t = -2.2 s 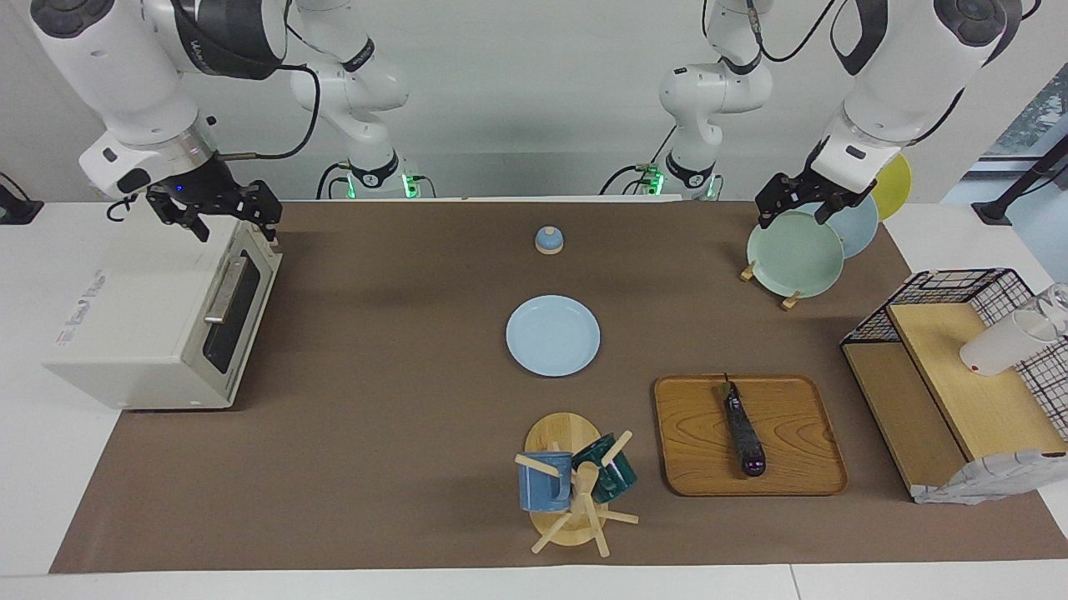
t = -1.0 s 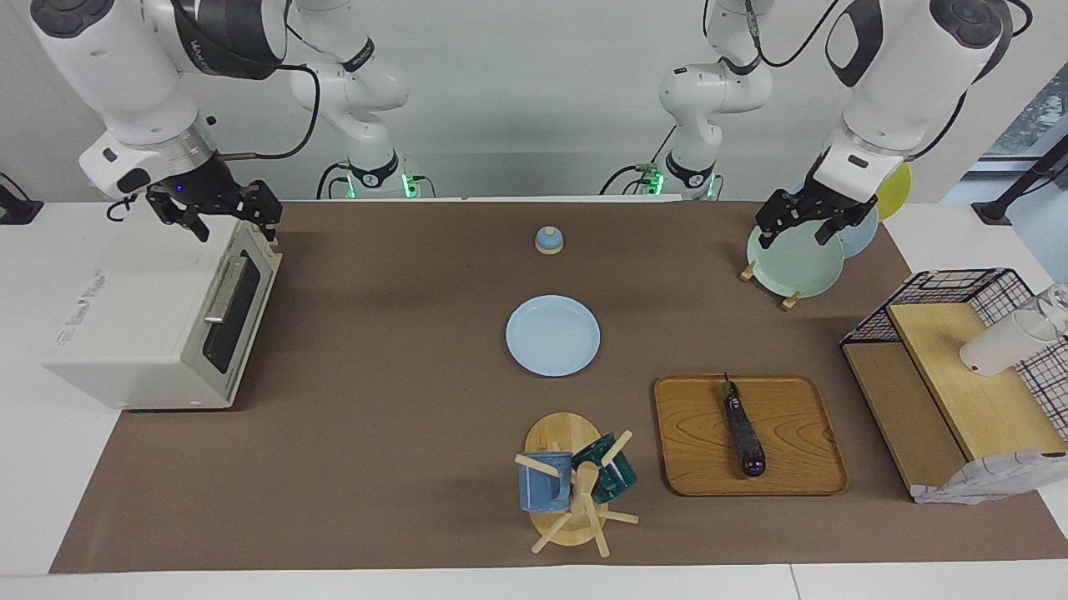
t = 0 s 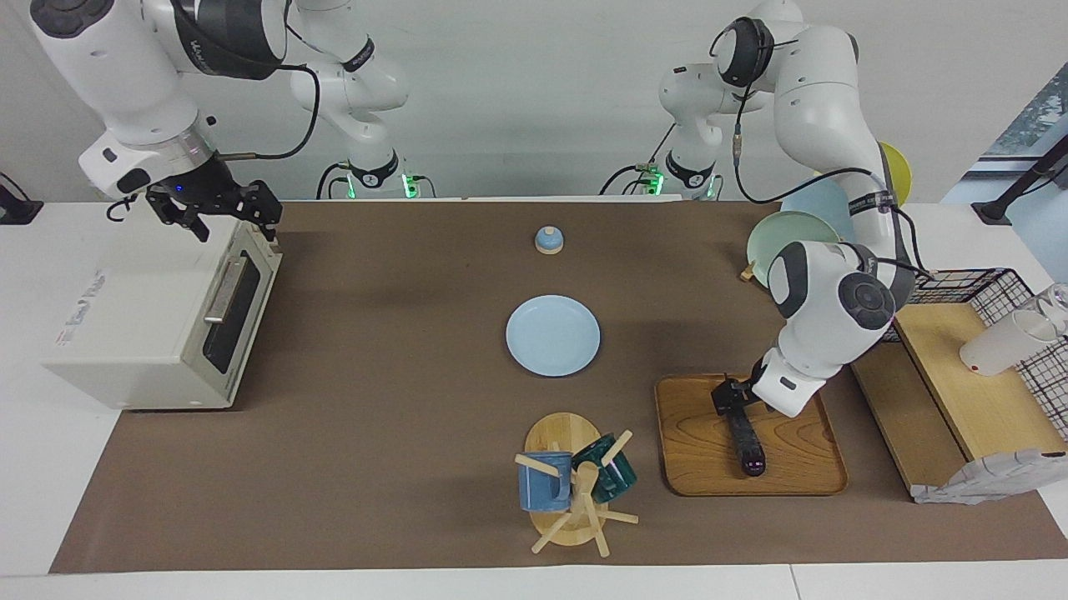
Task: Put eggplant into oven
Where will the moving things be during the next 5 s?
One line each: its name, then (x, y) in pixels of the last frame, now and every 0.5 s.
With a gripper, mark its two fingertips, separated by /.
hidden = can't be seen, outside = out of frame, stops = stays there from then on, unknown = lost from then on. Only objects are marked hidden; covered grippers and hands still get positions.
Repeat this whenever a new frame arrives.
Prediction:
dark purple eggplant: (744, 430) (744, 430) (744, 430) (742, 428) (712, 379) (647, 342) (583, 325) (559, 319) stops
oven door with glass window: (237, 312) (237, 312) (237, 312) (237, 312) (237, 312) (237, 312) (237, 312) (237, 312) (239, 312) (261, 319) (290, 337)
robot's left gripper: (726, 408)/(771, 404) (722, 421)/(767, 419) (723, 421)/(759, 420) (733, 419)/(747, 419) (713, 365)/(727, 363) (610, 327)/(624, 325) (560, 313)/(574, 312) (550, 314)/(562, 314) (543, 315)/(566, 314) (576, 320)/(620, 315) (700, 320)/(749, 316)
robot's right gripper: (207, 237)/(268, 237) (206, 237)/(268, 237) (205, 237)/(267, 237) (209, 246)/(267, 246) (231, 277)/(238, 277) (228, 284)/(228, 284) (215, 287)/(215, 287) (224, 290)/(225, 290) (231, 291)/(231, 290) (292, 310)/(293, 310) (317, 339)/(317, 339)

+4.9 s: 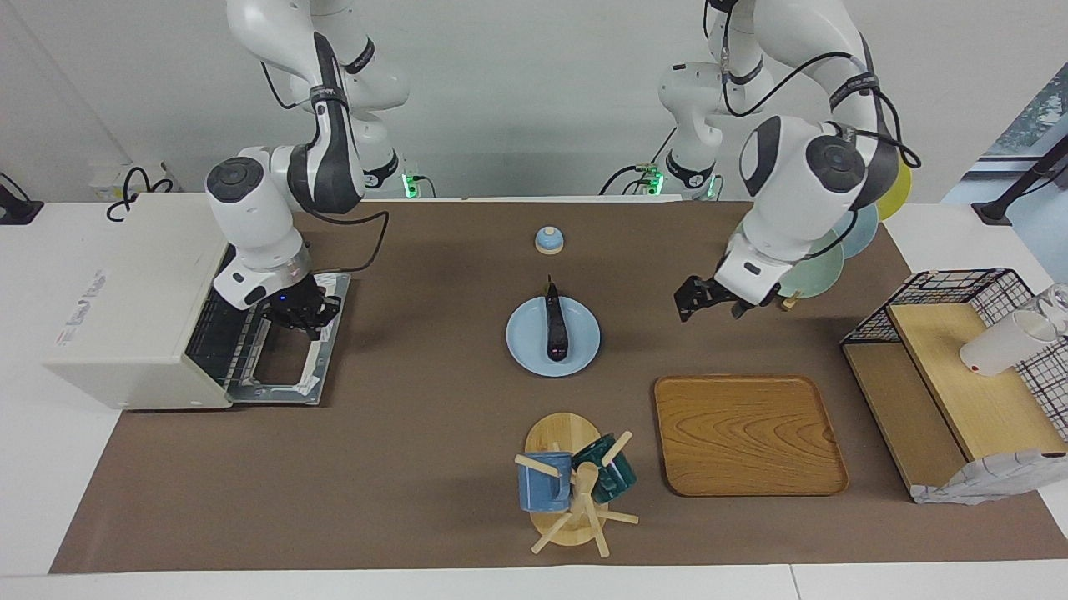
dark purple eggplant: (556, 325) (556, 325) (556, 325) (556, 325) (556, 325) (556, 325) (533, 328) (490, 334) (392, 337) (285, 324) (232, 315)
light blue plate: (552, 335) (552, 335) (552, 335) (552, 335) (552, 335) (552, 335) (530, 338) (488, 344) (404, 339) (306, 321) (253, 311)
robot's left gripper: (686, 319)/(734, 315) (740, 290)/(791, 286) (754, 240)/(806, 235) (763, 243)/(815, 238) (776, 239)/(829, 235) (766, 237)/(818, 232) (777, 236)/(831, 230) stops
robot's right gripper: (315, 337)/(316, 337) (394, 332)/(394, 332) (528, 306)/(531, 305) (592, 343)/(613, 341) (586, 343)/(605, 340) (587, 338)/(602, 336) (592, 335)/(596, 334) (567, 328)/(568, 328) (431, 339)/(433, 339) (328, 310)/(329, 310) (297, 305)/(298, 305)

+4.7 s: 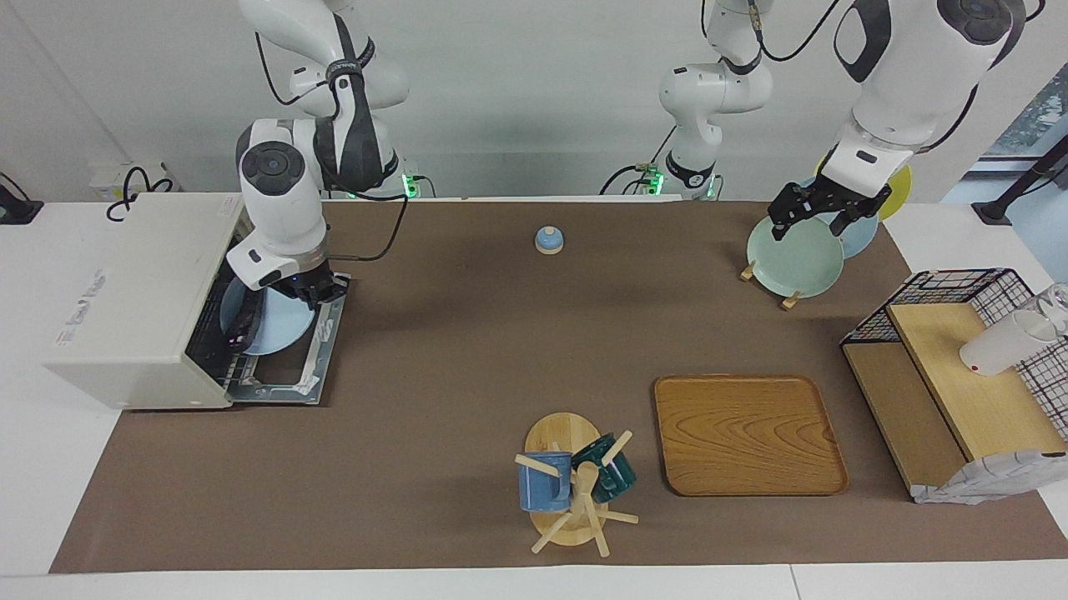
dark purple eggplant: (247, 315) (219, 315) (199, 319) (197, 324) (213, 318) (225, 313) (225, 313) (225, 313) (224, 313) (207, 312) hidden
light blue plate: (267, 312) (241, 311) (222, 314) (219, 318) (223, 316) (227, 315) (227, 315) (227, 315) (225, 314) (207, 310) (199, 309)
oven door with glass window: (290, 337) (290, 337) (290, 337) (290, 337) (290, 337) (290, 337) (290, 337) (290, 337) (289, 336) (271, 324) (253, 317)
robot's right gripper: (310, 307)/(312, 308) (274, 306)/(275, 306) (269, 308)/(270, 309) (262, 314)/(266, 314) (260, 314)/(275, 314) (285, 309)/(296, 309) (351, 336)/(352, 336) (347, 341)/(347, 341) (338, 341)/(339, 341) (307, 318)/(308, 318) (229, 293)/(230, 293)

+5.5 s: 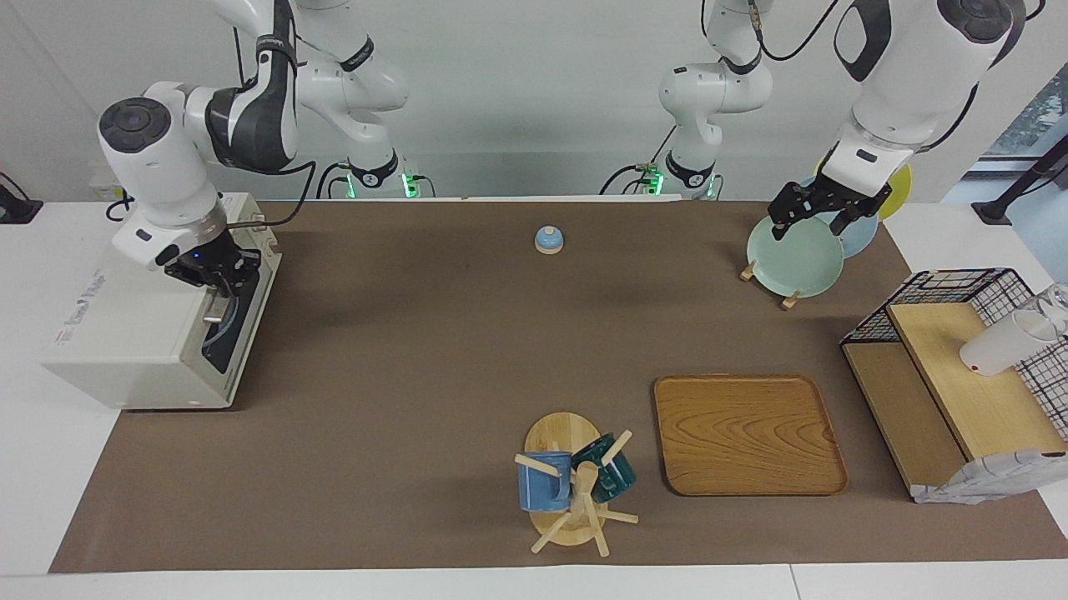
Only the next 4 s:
robot's right gripper: (225, 294)/(235, 293) (278, 279)/(290, 279) (255, 268)/(305, 266) (212, 259)/(274, 254) (205, 258)/(270, 254) (205, 260)/(269, 257) (201, 257)/(265, 255) stops

